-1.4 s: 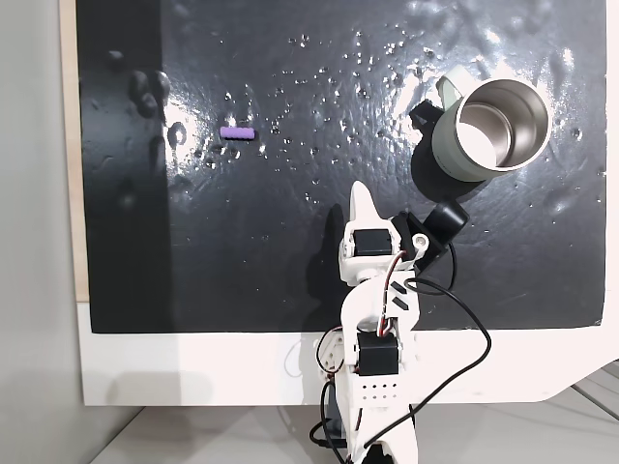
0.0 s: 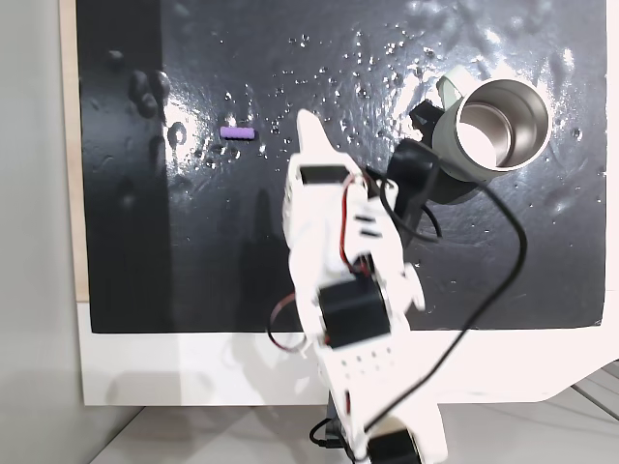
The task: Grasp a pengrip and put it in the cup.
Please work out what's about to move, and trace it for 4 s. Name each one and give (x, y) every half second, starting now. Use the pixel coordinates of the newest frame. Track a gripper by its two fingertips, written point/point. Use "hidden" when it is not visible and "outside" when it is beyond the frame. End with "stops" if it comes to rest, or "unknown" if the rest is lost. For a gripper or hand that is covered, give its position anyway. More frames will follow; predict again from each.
purple pengrip: (237, 133) hidden hidden hidden hidden hidden hidden (462, 102) (493, 136)
gripper: (298, 155)/(302, 121) (265, 116)/(270, 80) (251, 127)/(254, 97) (241, 136)/(242, 108) (246, 138)/(246, 135) (238, 89)/(239, 87) (363, 67)/(363, 65) (500, 105)/(502, 104) (537, 124)/(583, 96)

